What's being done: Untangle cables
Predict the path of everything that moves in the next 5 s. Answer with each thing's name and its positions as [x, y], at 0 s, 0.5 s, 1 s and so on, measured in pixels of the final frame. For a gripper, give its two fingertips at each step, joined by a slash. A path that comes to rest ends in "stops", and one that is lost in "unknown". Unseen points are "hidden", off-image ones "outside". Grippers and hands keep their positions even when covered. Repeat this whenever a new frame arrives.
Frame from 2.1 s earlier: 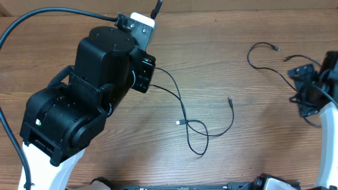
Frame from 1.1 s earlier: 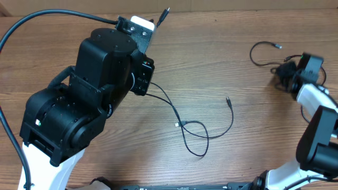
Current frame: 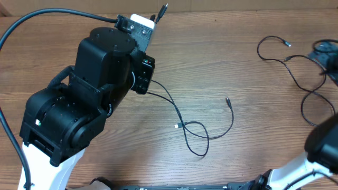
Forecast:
black cable with small silver plug: [299, 78] [299, 78] [299, 78] [299, 78] [299, 78] [288, 58] [284, 37] [281, 35] stops
long black USB cable: [172, 97] [172, 98] [172, 98] [171, 99] [171, 99] [161, 122] [160, 126] stops
thin black cable: [177, 110] [177, 110] [176, 111] [176, 111] [176, 111] [171, 121] stops
robot's left gripper: [142, 51]/[142, 51] [142, 51]/[142, 51] [141, 54]/[141, 54] [139, 56]/[140, 56] [139, 56]/[140, 56] [138, 56]/[140, 56] [140, 56]/[140, 56] [139, 55]/[140, 55] [133, 52]/[139, 54] [75, 81]/[83, 82] [83, 110]/[91, 108]
robot's right gripper: [315, 57]/[335, 77] [309, 96]/[323, 121] [306, 116]/[317, 141] [315, 121]/[322, 147] [321, 121]/[324, 135] [313, 97]/[313, 97] [331, 50]/[331, 50] [314, 61]/[314, 61] [310, 46]/[327, 63] [258, 37]/[281, 44] [194, 83]/[219, 76]

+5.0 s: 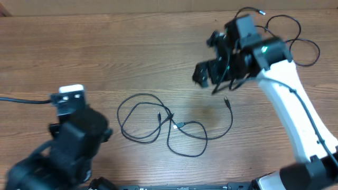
long black USB cable: [160, 126] [160, 126] [160, 126] [160, 126] [160, 126] [160, 126] [160, 126] [160, 125] [161, 124] [155, 113] [166, 96]
thin black cable: [170, 123] [170, 123] [170, 123] [170, 123] [170, 123] [170, 123] [170, 123] [170, 123] [171, 123] [173, 120] [181, 115]
robot's left gripper: [80, 109]/[88, 108] [116, 110]/[131, 110] [127, 112]/[139, 114] [129, 107]/[142, 108] [93, 102]/[109, 93] [94, 101]/[111, 90] [95, 98]/[112, 87] [95, 98]/[112, 87] [95, 97]/[112, 87] [106, 89]/[123, 85] [113, 92]/[134, 94]
robot's right gripper: [195, 80]/[220, 73] [193, 120]/[219, 122] [180, 148]/[207, 159] [174, 155]/[200, 147] [175, 162]/[188, 138] [175, 169]/[184, 147] [174, 166]/[180, 149] [174, 166]/[181, 148] [181, 153]/[181, 153] [165, 119]/[165, 119] [189, 81]/[189, 81]

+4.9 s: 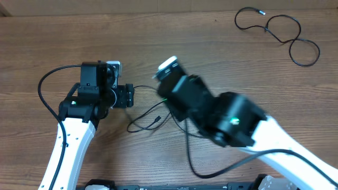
long black USB cable: [157, 100] [200, 77] [207, 70] [209, 73] [212, 81] [215, 88] [210, 100] [206, 109] [206, 111] stops
thin black cable: [177, 119] [197, 99] [197, 99] [199, 100] [199, 100] [199, 100] [199, 100] [199, 100] [199, 100] [199, 100] [195, 92]
robot's left gripper: [113, 90]/[133, 91] [131, 95]/[150, 102] [139, 99]/[157, 107] [167, 85]/[185, 90] [170, 55]/[187, 66] [190, 67]/[202, 66] [194, 82]/[204, 77] [199, 83]/[206, 80] [200, 82]/[206, 80] [194, 86]/[212, 82] [204, 81]/[204, 81]
robot's right gripper: [178, 89]/[178, 89] [220, 60]/[220, 60] [229, 41]/[229, 41] [221, 46]/[221, 46] [210, 68]/[210, 68] [202, 68]/[202, 68] [192, 80]/[192, 80] [178, 94]/[178, 94] [178, 96]/[178, 96] stops

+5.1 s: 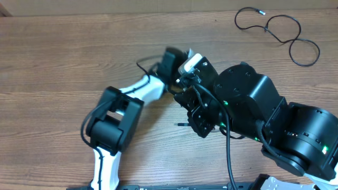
long black USB cable: [206, 113] [204, 91] [270, 87] [327, 82] [328, 96] [327, 99] [327, 100] [327, 100] hidden hidden hidden
thin black cable: [194, 91] [167, 49] [162, 25] [181, 46] [183, 55] [184, 55] [181, 59] [191, 60] [197, 72] [190, 93] [189, 80]
robot's left gripper: [203, 74]/[203, 74] [180, 5]/[180, 5] outside outside [207, 8]/[207, 8] [202, 12]/[203, 12] [198, 17]/[198, 17] [217, 36]/[217, 36] [208, 74]/[208, 74] [203, 70]/[203, 70] [193, 48]/[197, 59]
robot's right gripper: [179, 97]/[179, 97] [222, 88]/[222, 88] [319, 44]/[319, 44] outside outside outside outside [331, 20]/outside [244, 64]/[251, 39] [211, 85]/[208, 55] [209, 68]/[209, 68]

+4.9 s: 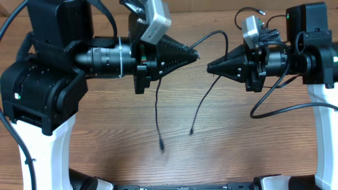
thin black cable: [187, 79] [201, 87] [246, 61] [275, 95] [260, 105] stops
robot's left gripper: [195, 54]/[196, 56] [166, 18]/[193, 42] [152, 23]/[180, 38] [149, 23]/[178, 37] [149, 24]/[178, 38] [148, 25]/[177, 38] [148, 27]/[177, 40] [147, 30]/[176, 44] [146, 35]/[175, 49] [145, 38]/[174, 51] [145, 38]/[174, 51]
robot's right gripper: [209, 69]/[209, 69] [211, 45]/[211, 45] [307, 14]/[307, 14] [326, 62]/[326, 62] [287, 87]/[287, 87] [270, 88]/[286, 100] [282, 60]/[302, 75] [234, 95]/[258, 102] [243, 123]/[268, 137] [239, 121]/[259, 140] [247, 116]/[265, 134]

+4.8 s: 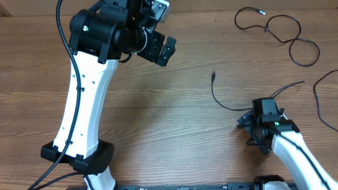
thin black cable: [259, 107] [259, 100] [260, 94] [260, 94] [260, 94] [260, 94] [260, 94] [260, 94] [263, 95] [266, 95] [269, 96]
robot's left gripper: [145, 38]/[174, 51] [145, 38]/[174, 51] [145, 39]/[173, 52] [145, 39]/[173, 52] [145, 39]/[173, 52] [145, 38]/[174, 51] [145, 38]/[174, 51] [145, 39]/[173, 52] [145, 39]/[173, 52] [145, 38]/[174, 51] [142, 28]/[172, 41]
robot's right gripper: [245, 122]/[262, 142] [253, 100]/[270, 117] [257, 92]/[277, 107] [241, 70]/[266, 77] [200, 91]/[220, 84] [194, 98]/[210, 88] [188, 97]/[203, 85] [188, 97]/[204, 87] [202, 89]/[223, 84] [234, 79]/[255, 83] [245, 56]/[270, 58]

